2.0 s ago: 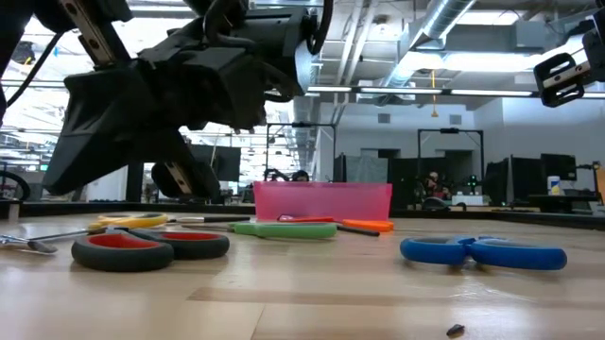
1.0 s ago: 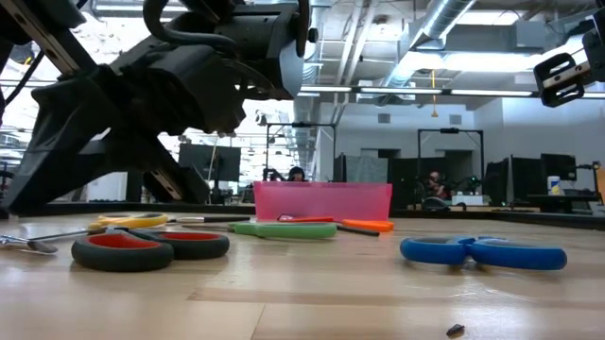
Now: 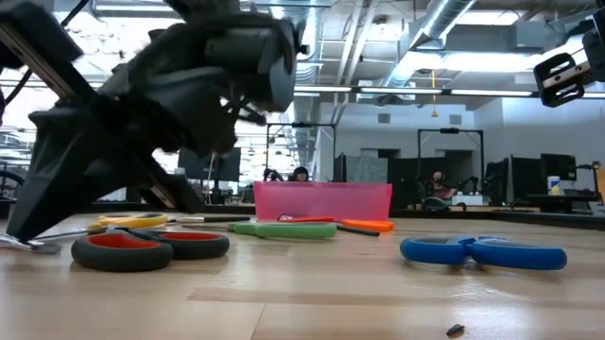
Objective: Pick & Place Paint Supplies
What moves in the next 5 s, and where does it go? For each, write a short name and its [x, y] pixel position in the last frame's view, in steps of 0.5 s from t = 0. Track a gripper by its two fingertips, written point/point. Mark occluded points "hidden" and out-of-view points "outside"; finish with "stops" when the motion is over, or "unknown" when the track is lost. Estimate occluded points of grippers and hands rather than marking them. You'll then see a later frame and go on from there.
black and red scissors: [144, 246] [135, 248] [118, 248] [101, 247] [95, 246] stops
yellow scissors: [121, 224] [151, 221] [154, 221] [156, 221] [157, 221] [157, 221] [157, 221] [155, 219] [163, 220] stops
dark blue paintbrush: [19, 244] [43, 231] [49, 231] [56, 231] [59, 231] [59, 231] [59, 231] [59, 231] [59, 230] [64, 222] hidden
black paintbrush with silver ferrule: [211, 219] [227, 219] stops
robot's left gripper: [9, 235]/[9, 235] [94, 235]/[94, 235] [175, 192]/[175, 192] [210, 97]/[213, 95] [191, 95]/[208, 78] [135, 160]/[151, 156] [138, 205]/[148, 208] [101, 232]/[104, 237] [104, 231]/[106, 233] [120, 219]/[120, 219] [193, 139]/[193, 139]

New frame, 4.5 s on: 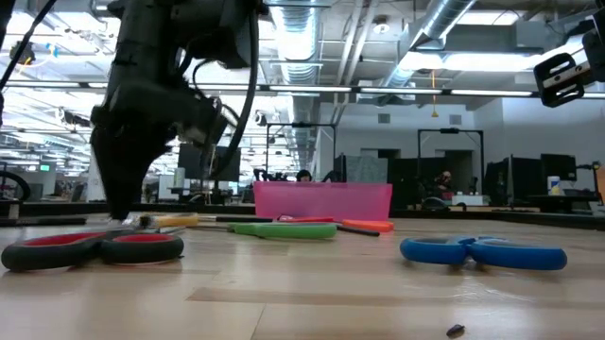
dark blue paintbrush: [64, 222] hidden hidden hidden hidden hidden hidden hidden [287, 21] hidden hidden
robot's left gripper: [120, 219]/[120, 219] [193, 139]/[193, 139] [269, 33]/[269, 33] outside outside outside outside outside [286, 25]/[286, 25] [295, 62]/[295, 62] [267, 78]/[267, 78]

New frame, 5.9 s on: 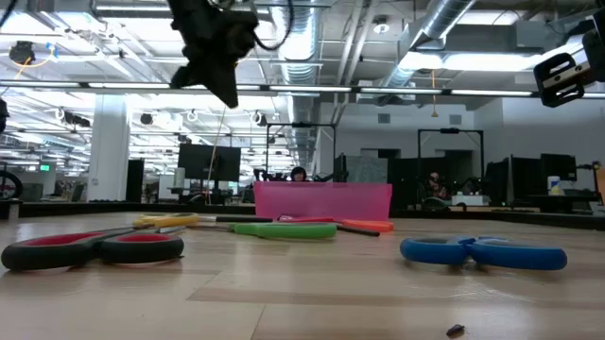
yellow scissors: [164, 222] [164, 222] [164, 222] [164, 222] [164, 222] [164, 222] [164, 222] [164, 222] [151, 224] [141, 225] [141, 225]
black paintbrush with silver ferrule: [229, 219] [229, 219] [229, 219] [229, 219] [229, 219] [229, 219] [229, 219] [229, 219] [230, 219] [245, 218] [268, 217]
robot's left gripper: [236, 108]/[236, 108] [256, 133]/[256, 133] [273, 125]/[274, 125] [270, 133]/[270, 133] [249, 175]/[250, 175] [248, 179]/[255, 176] [248, 183]/[253, 181] [237, 225]/[240, 228] [239, 228]/[239, 228] [247, 218]/[247, 218] [279, 63]/[279, 63]

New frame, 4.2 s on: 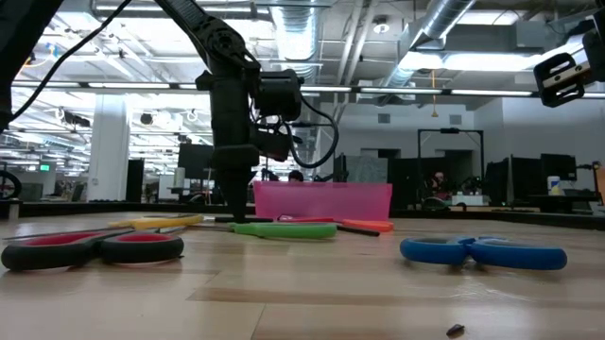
black paintbrush with silver ferrule: [232, 219] [254, 218] [277, 216] [286, 216] stops
robot's left gripper: [239, 228]/[239, 229] [261, 173]/[261, 173] [266, 7]/[266, 7] [276, 59]/[276, 59] [307, 159]/[307, 158] [335, 158]/[340, 155] [331, 207]/[334, 207] [296, 225]/[296, 225] [294, 171]/[294, 171] [329, 177]/[329, 177] [321, 203]/[321, 203]

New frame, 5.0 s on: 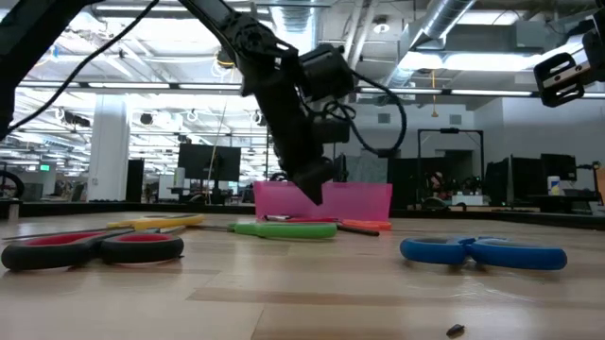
black paintbrush with silver ferrule: [286, 219] [282, 220] [277, 220] [272, 221] [240, 223] [240, 223] [240, 223] [240, 223] [239, 223] [234, 222] [225, 221]
robot's left gripper: [321, 203]/[321, 203] [313, 212]/[313, 212] [313, 222]/[313, 222] [302, 229]/[302, 229] [289, 184]/[289, 184] [275, 138]/[278, 136] [246, 205]/[260, 198] [248, 214]/[259, 211] [237, 227]/[246, 228] [214, 231]/[221, 231] [204, 236]/[210, 236]

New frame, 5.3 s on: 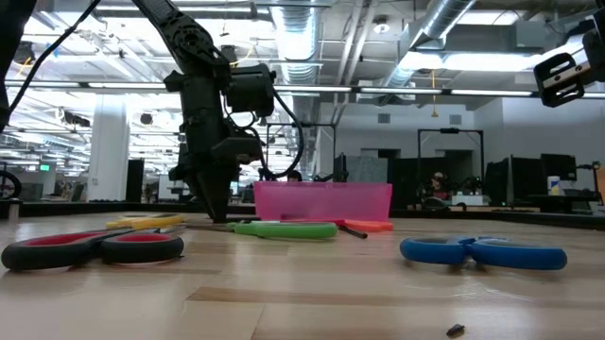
black paintbrush with silver ferrule: [217, 221] [222, 219] [227, 218] [230, 217] [230, 217] [230, 217] [230, 218] [232, 218] [237, 218] [247, 218] [258, 218]
robot's left gripper: [206, 236]/[207, 236] [241, 190]/[242, 190] [251, 130]/[251, 130] [218, 198]/[219, 198] [234, 193]/[243, 192] [225, 212]/[236, 214] [232, 208]/[239, 210] [229, 234]/[232, 235] [234, 228]/[234, 228] [251, 194]/[252, 193] [278, 125]/[278, 125]

